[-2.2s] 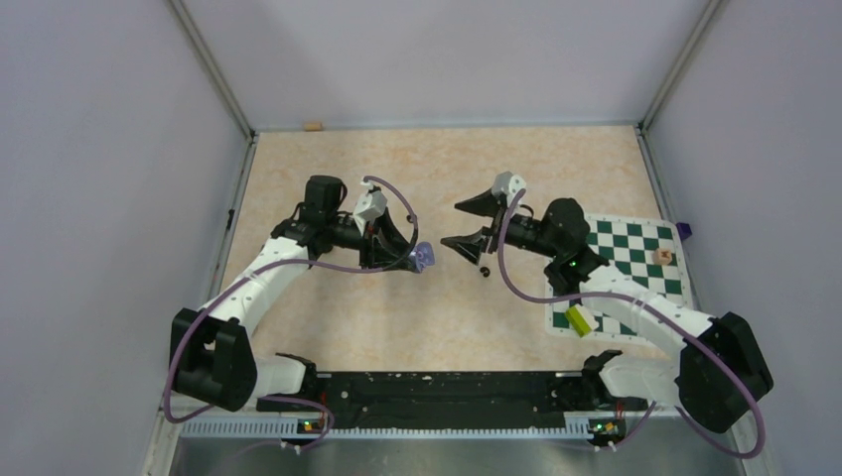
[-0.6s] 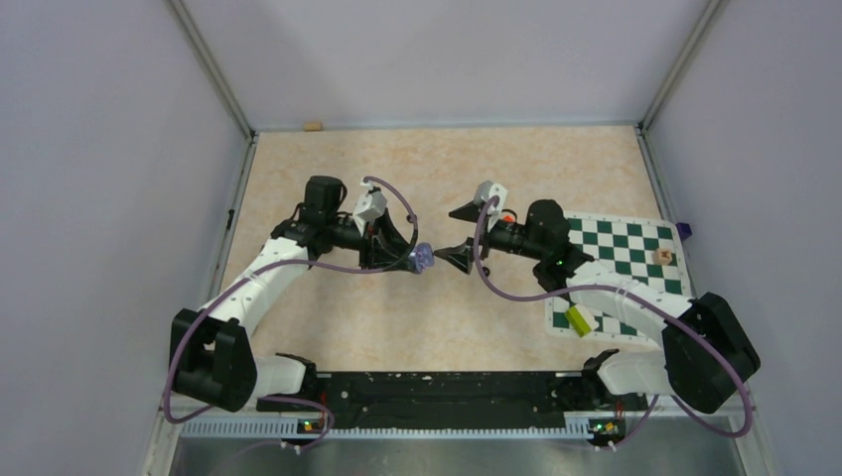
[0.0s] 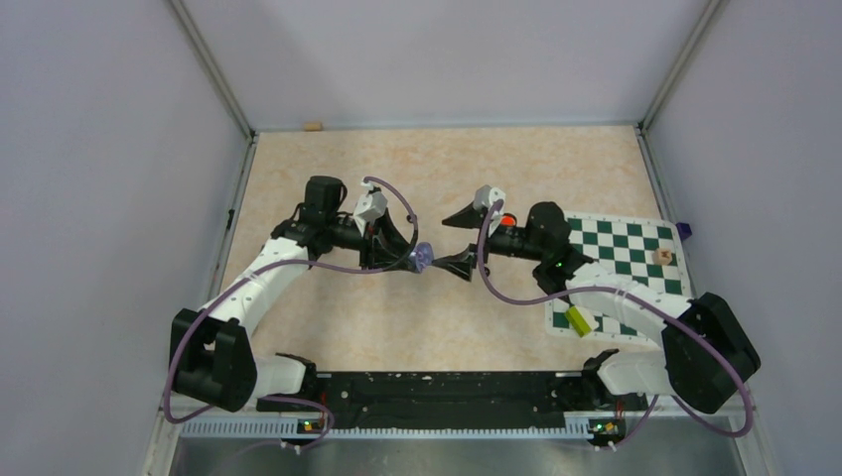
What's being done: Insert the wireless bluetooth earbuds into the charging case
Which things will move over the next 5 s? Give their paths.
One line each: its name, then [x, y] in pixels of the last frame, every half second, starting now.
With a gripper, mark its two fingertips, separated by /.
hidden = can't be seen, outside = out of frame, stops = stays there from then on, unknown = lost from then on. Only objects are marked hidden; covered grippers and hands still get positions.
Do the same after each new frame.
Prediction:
lavender charging case: [420, 258] [421, 256] [421, 257] [420, 259] [417, 259] [421, 248] [430, 225] [439, 205] [445, 208] stops
robot's left gripper: [418, 256]/[416, 266] [418, 256]/[416, 266] [418, 256]/[416, 266] [418, 257]/[416, 267] [418, 257]/[416, 267] [418, 248]/[418, 257] [424, 216]/[427, 223] [437, 208]/[442, 209] [445, 205]/[452, 204] [444, 212]/[452, 211] [436, 210]/[460, 206]
robot's right gripper: [432, 260]/[441, 222] [437, 239]/[455, 206] [434, 246]/[451, 213] [430, 252]/[444, 218] [430, 257]/[442, 221] [473, 197]/[509, 177] [491, 185]/[531, 171] [505, 178]/[546, 166] stops

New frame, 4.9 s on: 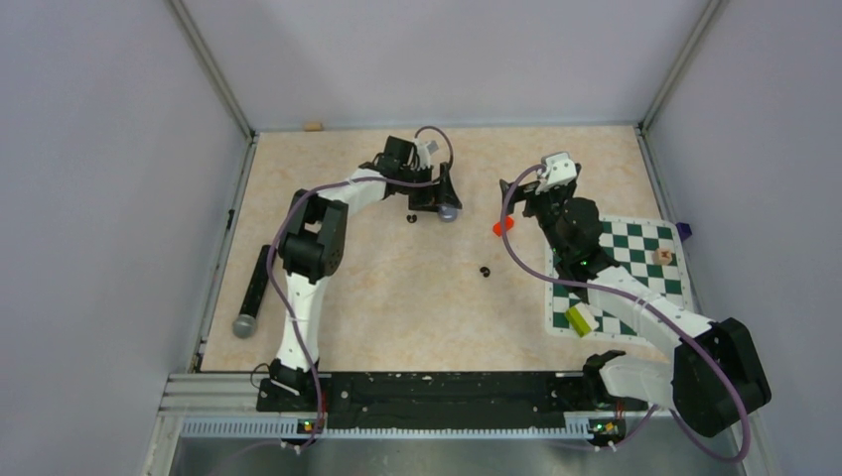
black charging case: hidden hidden [324, 241] [324, 241] [324, 241] [383, 250] [420, 246] [444, 254] [450, 256] [450, 256] [457, 243]
robot's left gripper: [437, 210]/[460, 206] [412, 178]/[438, 183] [309, 204]/[342, 203] [312, 245]/[337, 243] [325, 245]/[337, 245] [378, 251]/[386, 259] [416, 243]/[419, 257] [434, 251]/[434, 266] [436, 255]/[436, 270] [436, 253]/[436, 269] [425, 227]/[432, 263]
robot's right gripper: [503, 178]/[544, 166] [505, 177]/[546, 166] [504, 176]/[544, 164] [506, 176]/[547, 164] [505, 177]/[545, 164] [494, 185]/[530, 169] [475, 215]/[498, 204] [460, 236]/[468, 229] [444, 255]/[448, 249] [444, 257]/[446, 255] [455, 234]/[457, 230]

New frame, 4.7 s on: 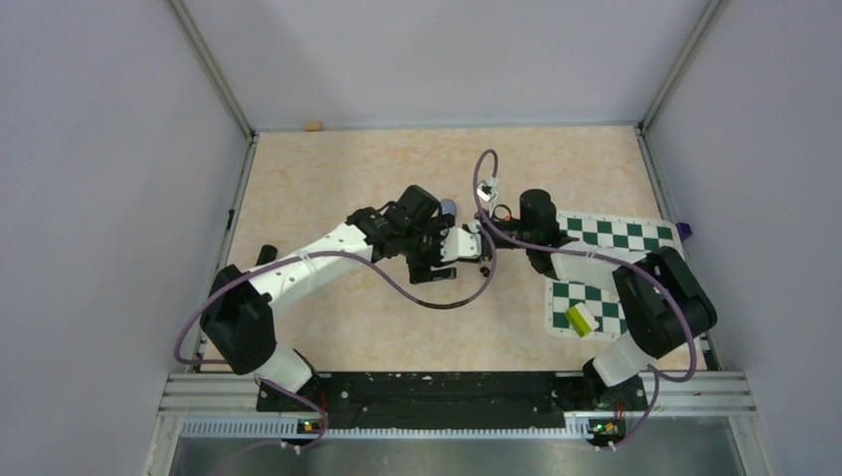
black charging case: [451, 256] [462, 230] [480, 207] [482, 206] [473, 211] [466, 215] [463, 218] [465, 234] [465, 251] stops
robot's left gripper: [436, 244]/[437, 278] [417, 197]/[429, 228] [458, 213]/[457, 228] [468, 213]/[464, 230] [469, 217]/[465, 233] [469, 220]/[467, 232] [468, 223]/[467, 227] [465, 233]/[464, 239] [461, 250]/[461, 258] stops
robot's right gripper: [444, 255]/[446, 252] [467, 225]/[468, 218] [487, 209]/[490, 202] [488, 208]/[491, 202] [480, 213]/[483, 207] [472, 219]/[475, 213] [471, 221]/[473, 215] [464, 235]/[468, 215] [466, 256]/[467, 239] stops

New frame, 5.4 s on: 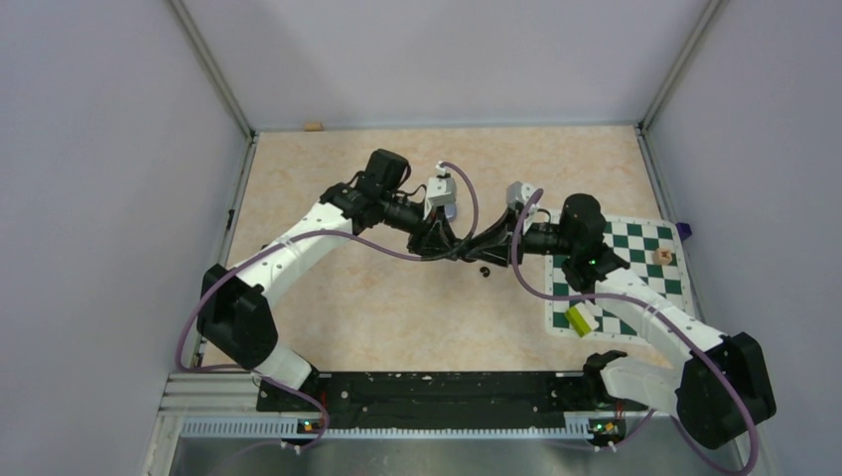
black charging case: [460, 250] [459, 244] [458, 239] [457, 236] [457, 233] [459, 230] [451, 227] [428, 228] [418, 231] [412, 234] [409, 237]
robot's left gripper: [459, 248]/[458, 256] [460, 238]/[458, 257] [460, 234]/[458, 248] [460, 234]/[459, 244] [459, 232]/[459, 240] [458, 234]/[458, 243] [443, 224]/[445, 232] [422, 231]/[425, 239] [415, 232]/[418, 241] [405, 240]/[408, 248] [404, 239]/[406, 248]
robot's right gripper: [465, 250]/[466, 245] [464, 239]/[464, 235] [463, 234]/[464, 230] [463, 232]/[464, 228] [463, 230]/[464, 225] [474, 217]/[482, 203] [483, 209]/[493, 191] [486, 258]/[491, 250] [490, 263]/[492, 261] stops

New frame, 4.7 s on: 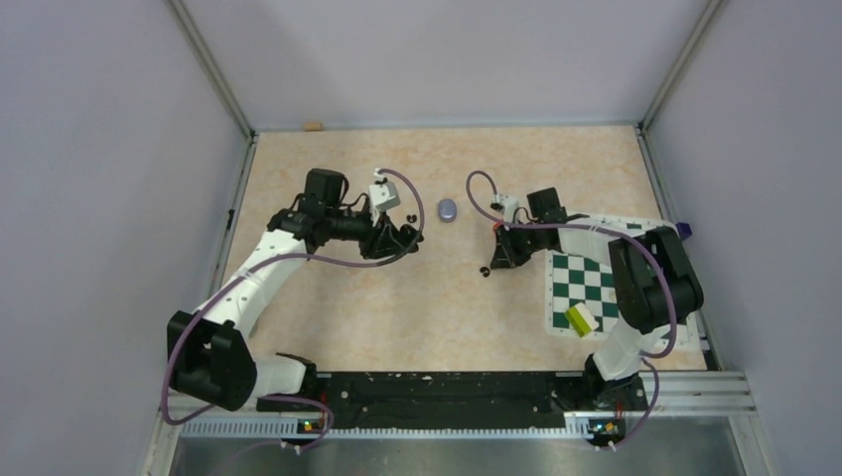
black charging case: [409, 238] [409, 237] [408, 237] [408, 235] [408, 235] [409, 234] [410, 201] [424, 200] [438, 217] [443, 226] [447, 230]
black earbud: [484, 271] [484, 271] [483, 272] [482, 273] [482, 274] [480, 260] [481, 209] [482, 197] [480, 210] [474, 221] [467, 229]
robot's left gripper: [404, 241]/[407, 250] [404, 238]/[406, 247] [403, 239]/[406, 247] [402, 238]/[405, 247] [402, 238]/[405, 246] [403, 237]/[406, 245] [404, 209]/[407, 218] [422, 205]/[424, 212] [435, 219]/[434, 228] [442, 232]/[441, 241] [444, 233]/[443, 241]
robot's right gripper: [491, 265]/[493, 264] [487, 265]/[489, 263] [484, 265]/[487, 263] [482, 271]/[485, 269] [481, 273]/[483, 272] [481, 257]/[481, 256] [485, 214]/[485, 213] [490, 184]/[490, 183] [484, 212]/[485, 211] [482, 221]/[482, 219] [470, 230]/[470, 229]

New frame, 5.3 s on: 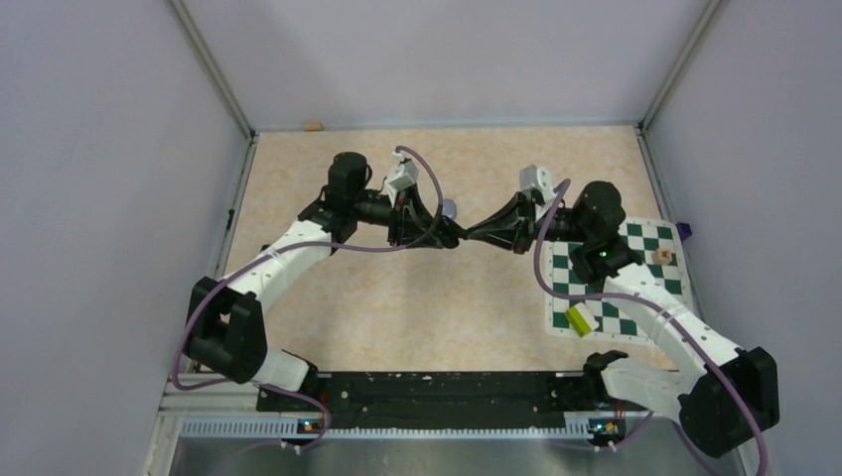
black charging case: [449, 233] [449, 233] [449, 233] [449, 233] [449, 233] [449, 233] [449, 233] [449, 233] [447, 229] [416, 210] [392, 196]
black earbud: [463, 234] [462, 235] [461, 236] [460, 237] [458, 237] [456, 238] [453, 239] [452, 239] [449, 236] [418, 217] [395, 202]
robot's left gripper: [446, 235]/[444, 243] [446, 235]/[445, 243] [447, 235]/[445, 243] [447, 235]/[445, 243] [446, 235]/[445, 243] [446, 236]/[445, 243] [446, 236]/[445, 243] [446, 236]/[445, 243] [445, 231]/[444, 240] [415, 210]/[415, 219] [363, 201]/[366, 209]
robot's right gripper: [467, 232]/[467, 231] [463, 233]/[463, 232] [460, 234]/[460, 233] [458, 236]/[458, 235] [457, 236]/[457, 235] [456, 237]/[456, 236] [454, 239]/[454, 236] [456, 243]/[457, 235] [463, 241]/[470, 205] [464, 190]/[480, 175] [429, 196]/[441, 188]

